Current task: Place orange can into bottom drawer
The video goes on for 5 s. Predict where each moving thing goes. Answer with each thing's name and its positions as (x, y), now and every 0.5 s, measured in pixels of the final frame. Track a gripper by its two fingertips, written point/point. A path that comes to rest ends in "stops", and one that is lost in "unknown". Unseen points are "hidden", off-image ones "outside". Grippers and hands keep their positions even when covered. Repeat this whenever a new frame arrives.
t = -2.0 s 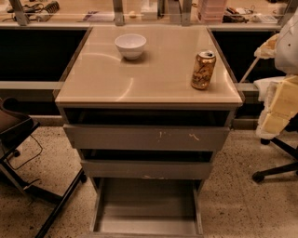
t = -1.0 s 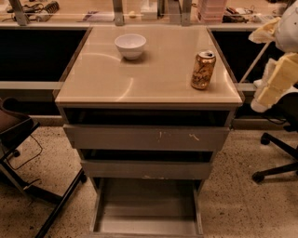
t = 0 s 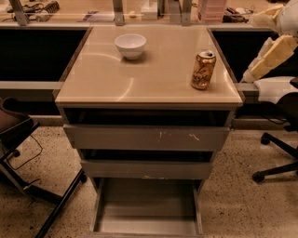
orange can: (203, 70) (203, 70) (203, 70) (203, 70) (203, 70) (203, 70) (203, 70) (203, 70) (203, 69) (203, 68) (211, 70)
robot gripper: (245, 79)/(251, 21) (235, 66)/(241, 15) (213, 56)/(219, 17) (210, 54)/(216, 17) (206, 59)/(211, 28) (203, 69)/(210, 42) (202, 73)/(207, 50) (200, 72)/(204, 51) (196, 68)/(201, 53) (195, 66)/(199, 54) (203, 68)/(207, 55)

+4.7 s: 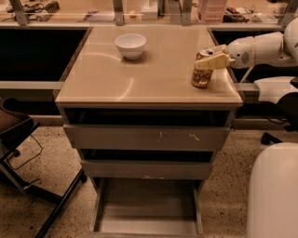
orange can: (203, 68) (215, 71) (234, 55) (251, 40) (256, 51) (257, 70) (258, 111) (258, 150) (249, 164) (230, 186) (197, 214)
robot gripper: (195, 66)/(199, 54) (207, 70)/(211, 55) (224, 58)/(231, 36) (237, 48)/(248, 17) (241, 60)/(254, 27) (243, 78)/(256, 49) (242, 118)/(256, 93) (243, 156)/(257, 135) (234, 170)/(249, 150) (216, 192)/(230, 173) (186, 221)/(198, 204)

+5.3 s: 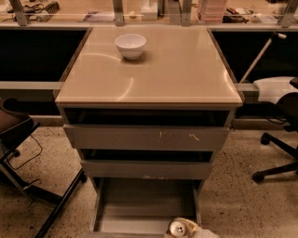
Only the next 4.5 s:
orange can: (176, 228) (175, 223) (170, 208) (168, 203) (167, 201) (163, 204) (162, 207) stops
robot gripper: (165, 236)/(177, 219) (164, 230)/(176, 215) (160, 214)/(172, 201) (158, 207)/(170, 195) (157, 205)/(169, 192) (154, 208)/(166, 197) (153, 211)/(165, 201) (153, 212)/(165, 202) stops

